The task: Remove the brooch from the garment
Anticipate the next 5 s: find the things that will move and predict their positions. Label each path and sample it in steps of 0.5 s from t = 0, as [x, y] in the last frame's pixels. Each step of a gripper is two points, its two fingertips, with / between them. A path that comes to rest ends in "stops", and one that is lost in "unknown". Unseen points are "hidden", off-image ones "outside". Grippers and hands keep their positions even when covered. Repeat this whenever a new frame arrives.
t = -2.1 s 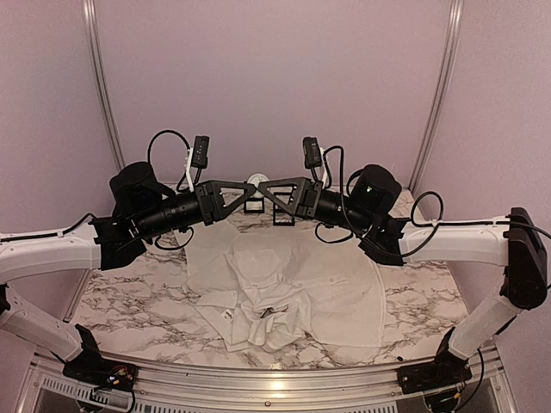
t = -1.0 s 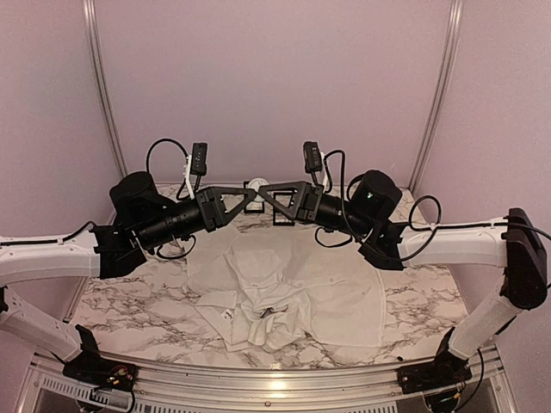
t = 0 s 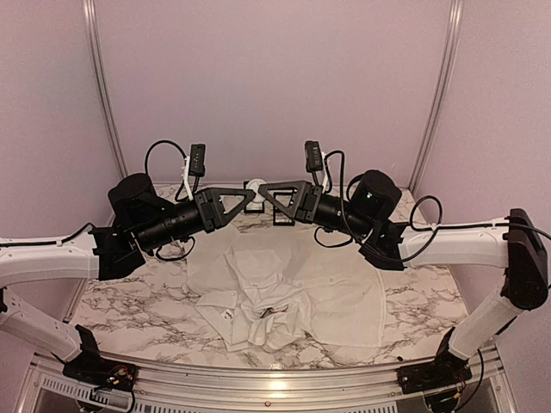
left gripper: [256, 194]/[255, 193] [258, 196]/[257, 194] [255, 186]/[253, 184] [257, 184]/[254, 182] [260, 193]/[257, 191] [259, 199]/[256, 198] [258, 204]/[256, 203] [259, 204]/[255, 203] [260, 204]/[252, 202] [260, 206]/[253, 204] [259, 209]/[253, 206]
right gripper: [258, 190]/[261, 187] [267, 185]/[270, 181] [287, 178]/[290, 174] [312, 178]/[314, 174] [326, 182]/[328, 178] [330, 186]/[332, 182] [322, 194]/[323, 191] [321, 193]/[323, 189] [322, 199]/[324, 196] [324, 210]/[326, 207] [327, 222]/[329, 218]

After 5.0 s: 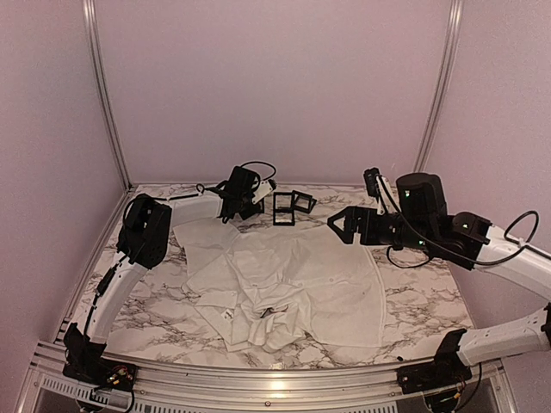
left gripper: [259, 209]/[253, 206] [259, 208]/[254, 206] [258, 209]/[254, 208] [258, 210]/[254, 208] [259, 209]/[255, 208] [259, 209]/[255, 207] [258, 205]/[254, 203] [247, 209]/[244, 206] [235, 249]/[234, 246] [233, 277]/[232, 274] [230, 290]/[228, 287]
right gripper: [327, 223]/[329, 219] [328, 223]/[330, 220] [330, 224]/[332, 220] [332, 225]/[334, 222] [334, 226]/[335, 223] [335, 226]/[336, 222] [334, 226]/[336, 222] [321, 238]/[323, 235] [298, 262]/[299, 258] [302, 272]/[303, 268] [313, 278]/[314, 274]

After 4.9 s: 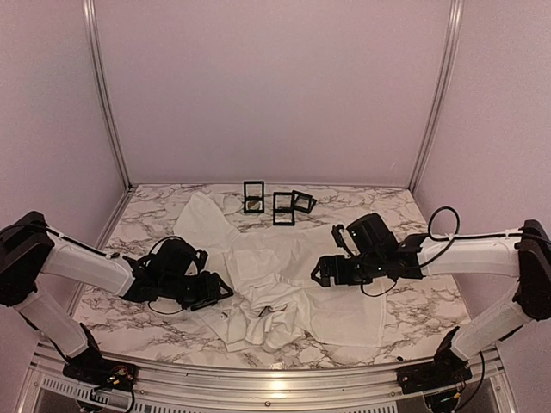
white shirt: [282, 277] [276, 276] [270, 275] stops
round blue brooch with white back: [263, 311] [249, 303] [233, 295] [229, 293] [229, 293] [230, 293] [227, 287] [223, 281] [219, 274] stops
round reddish-brown brooch: [278, 310] [263, 303] [246, 298] [241, 296] [241, 296] [241, 295] [239, 292] [236, 287] [234, 283] stops
left gripper: [233, 294]/[232, 291] [218, 270]/[217, 267] [208, 250]/[207, 247] [208, 267]/[207, 264] [206, 281]/[206, 277] [207, 281]/[206, 277] [209, 279]/[209, 273] [210, 276]/[213, 267] [212, 273]/[216, 262] [213, 276]/[219, 264] [215, 280]/[221, 270]
right gripper: [311, 277]/[312, 274] [308, 268]/[310, 264] [299, 254]/[301, 250] [258, 268]/[258, 263] [232, 284]/[230, 276] [229, 283]/[224, 275] [229, 278]/[224, 271] [228, 273]/[224, 267] [227, 267]/[225, 262] stops

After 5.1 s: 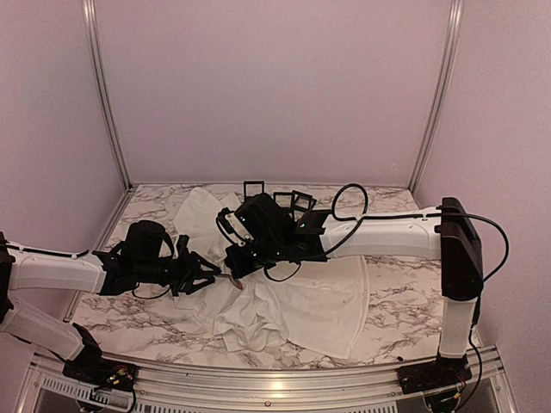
round blue brooch with white back: [223, 275] [224, 277] [228, 280] [228, 280] [229, 281] [230, 282] [227, 275] [231, 262] [236, 253] [237, 244] [238, 245]
round reddish-brown brooch: [236, 282] [238, 283] [242, 288] [242, 288] [242, 287] [243, 287] [245, 284] [247, 280] [251, 273] [251, 265] [251, 266]
left gripper: [215, 281]/[221, 271] [218, 279]/[221, 273] [220, 280]/[223, 274] [221, 283]/[226, 274] [225, 284]/[228, 277] [227, 283]/[229, 279] [225, 276]/[225, 273] [228, 265]/[228, 263] [233, 257]/[233, 255] [234, 247]/[234, 245] [236, 249]/[236, 247]
right gripper: [227, 266]/[225, 262] [227, 267]/[226, 262] [234, 271]/[231, 267] [234, 271]/[231, 267] [233, 271]/[231, 267] [233, 271]/[231, 267] [239, 270]/[236, 260] [243, 267]/[242, 259] [246, 256]/[247, 252] [243, 251]/[244, 248] [244, 250]/[245, 247]

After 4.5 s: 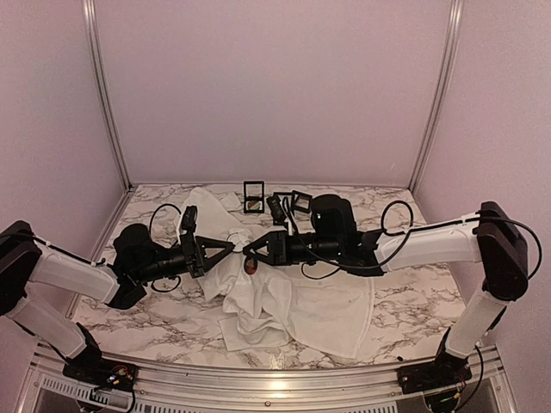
round blue brooch with white back: [237, 244] [238, 245] [240, 247] [239, 255] [238, 260] [237, 261] [237, 262] [238, 264] [237, 262] [232, 258] [227, 254]
round reddish-brown brooch: [251, 265] [251, 266] [252, 267] [253, 276] [253, 280] [253, 280] [252, 280] [254, 281] [253, 280] [250, 275] [246, 270]
left gripper: [234, 247]/[234, 245] [236, 249]/[236, 246] [238, 250]/[238, 248] [234, 249]/[235, 244] [233, 253]/[233, 250] [233, 261]/[233, 259] [233, 263]/[233, 261] [234, 264]/[233, 262] [233, 262]/[233, 259] [230, 258]/[229, 256] [225, 254]/[225, 252]
right gripper: [243, 251]/[244, 248] [244, 250]/[245, 247] [245, 249]/[246, 246] [245, 258]/[246, 255] [245, 262]/[246, 260] [244, 262]/[245, 260] [243, 263]/[244, 261] [244, 265]/[244, 262] [243, 263]/[244, 261] [240, 253]/[241, 251] [238, 244]/[238, 241]

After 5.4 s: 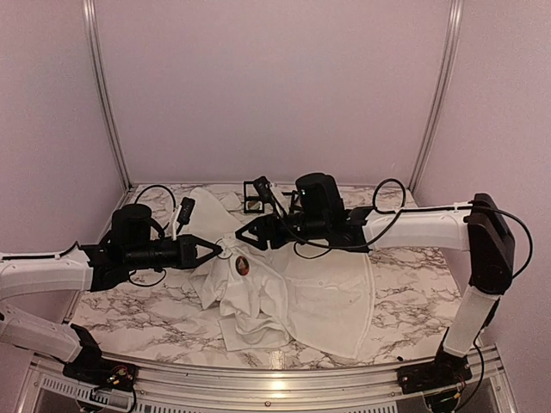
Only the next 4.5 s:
round blue brooch with white back: [223, 250] [222, 244] [223, 241] [224, 240] [230, 236] [233, 235] [235, 236] stops
round reddish-brown brooch: [243, 266] [236, 262] [233, 264] [231, 270] [242, 266] [246, 265] [247, 267] stops
left gripper: [222, 250]/[221, 249] [220, 244]/[220, 243] [222, 242]/[221, 240] [224, 241]/[224, 240] [229, 238]/[229, 237] [233, 238]/[232, 236] [234, 239]/[233, 237] stops
right gripper: [236, 236]/[236, 232] [237, 251]/[238, 247] [236, 262]/[237, 258] [235, 267]/[235, 263] [245, 238]/[246, 234] [238, 239]/[239, 234] [238, 237]/[238, 234] [238, 239]/[238, 236] stops

